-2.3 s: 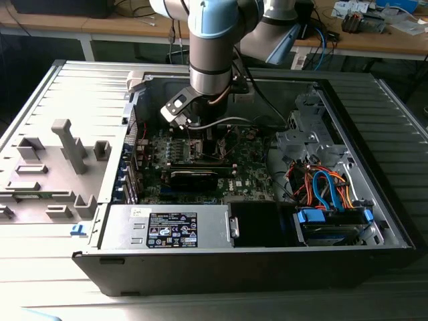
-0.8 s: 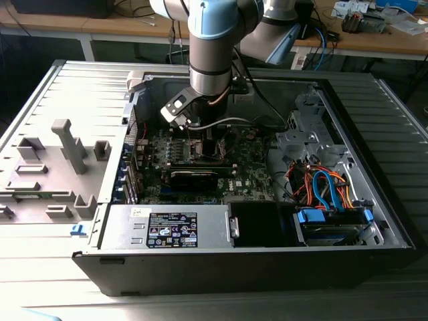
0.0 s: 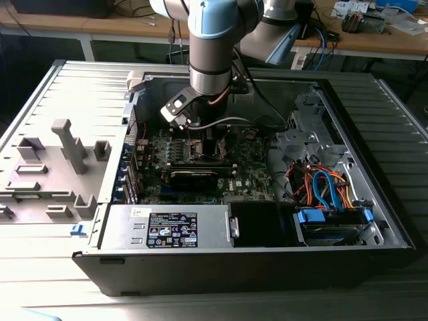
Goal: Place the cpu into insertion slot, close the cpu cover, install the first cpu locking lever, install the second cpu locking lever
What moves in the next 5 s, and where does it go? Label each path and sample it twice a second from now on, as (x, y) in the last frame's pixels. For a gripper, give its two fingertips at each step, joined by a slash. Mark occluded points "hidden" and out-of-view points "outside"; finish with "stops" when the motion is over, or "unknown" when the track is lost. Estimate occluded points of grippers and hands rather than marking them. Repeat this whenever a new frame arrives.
gripper: (207, 158)/(206, 143) (207, 157)/(207, 141) (207, 154)/(207, 141) (207, 151)/(207, 145) (207, 148)/(207, 147) (208, 144)/(208, 144) (208, 141)/(208, 140) (208, 139)/(208, 139) stops

